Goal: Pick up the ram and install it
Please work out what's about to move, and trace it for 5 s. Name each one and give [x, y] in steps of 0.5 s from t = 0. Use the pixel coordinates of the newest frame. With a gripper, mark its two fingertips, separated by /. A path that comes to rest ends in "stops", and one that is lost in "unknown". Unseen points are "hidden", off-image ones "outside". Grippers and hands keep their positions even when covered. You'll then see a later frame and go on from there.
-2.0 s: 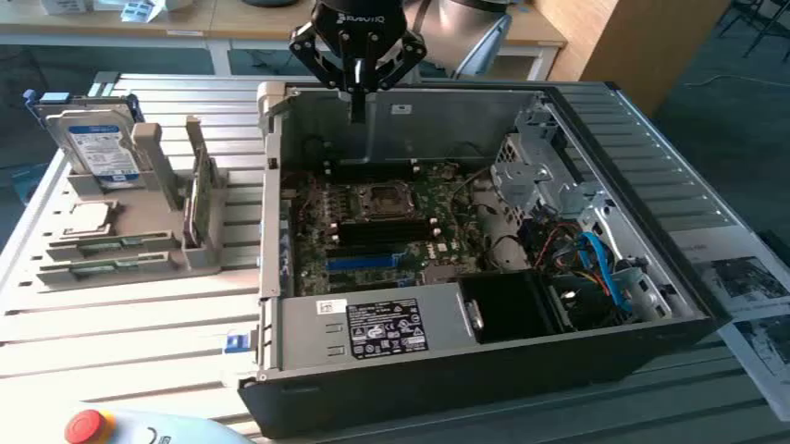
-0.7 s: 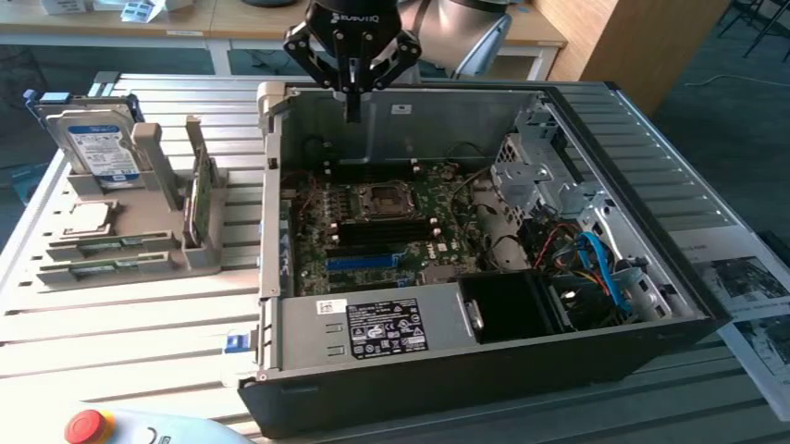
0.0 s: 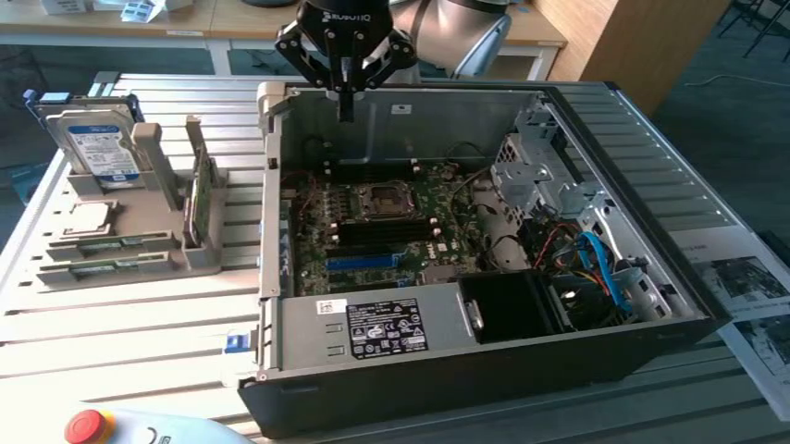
gripper: [344, 119]/[344, 119] [337, 119]/[337, 119] [329, 118]/[329, 118] [321, 118]/[321, 118] [311, 117]/[311, 117] [302, 116]/[302, 116] [292, 115]/[291, 115] [281, 114]/[280, 114] [269, 113]/[269, 113] [257, 112]/[257, 112] [245, 111]/[245, 111]

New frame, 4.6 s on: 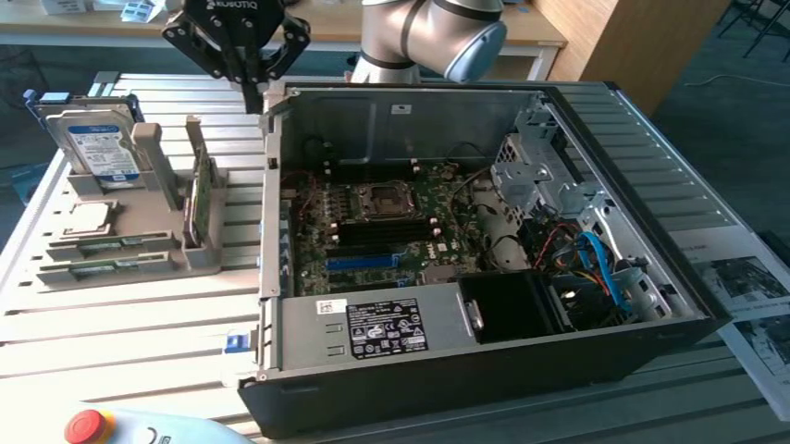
gripper: [255, 112]/[254, 112] [243, 111]/[242, 111] [230, 110]/[230, 110] [217, 109]/[217, 109] [204, 108]/[203, 108] [190, 107]/[190, 107] [178, 107]/[178, 107] [166, 106]/[166, 106] [155, 105]/[154, 105] [143, 104]/[143, 104] [132, 103]/[132, 103]

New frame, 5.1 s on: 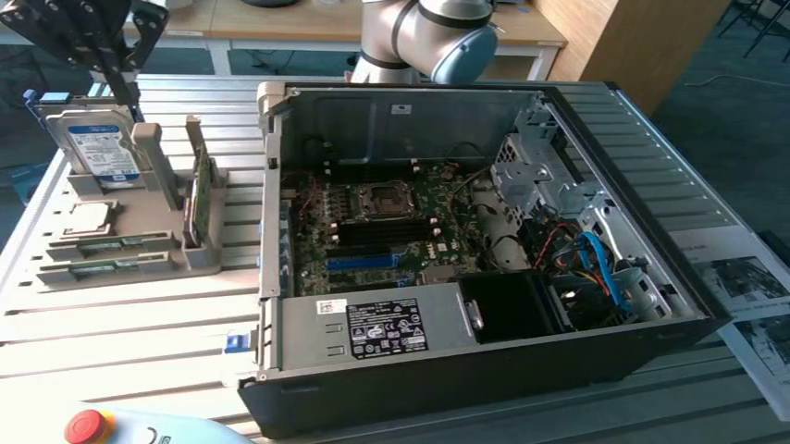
gripper: [130, 103]/[130, 103] [119, 103]/[118, 103] [107, 102]/[107, 102] [96, 102]/[95, 102] [84, 101]/[84, 101] [76, 101]/[75, 101] [67, 101]/[67, 101] [65, 101]/[65, 101] [65, 101]/[65, 101] [64, 103]/[63, 103] [61, 106]/[61, 106]

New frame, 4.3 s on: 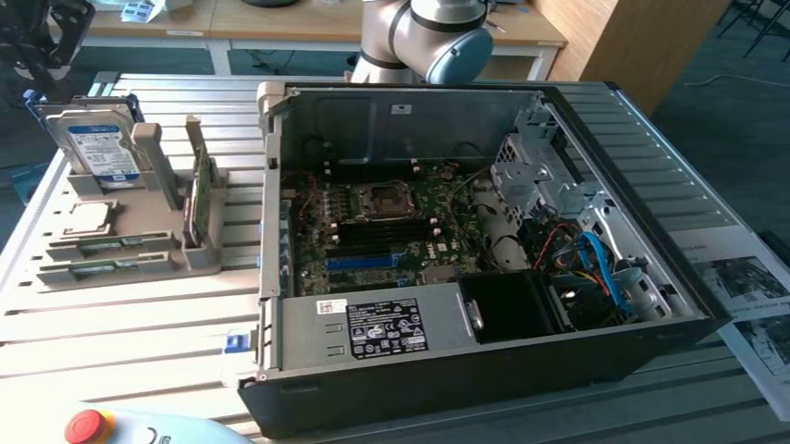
gripper: [64, 102]/[64, 102] [62, 105]/[62, 105] [60, 108]/[60, 108] [57, 112]/[57, 112] stops

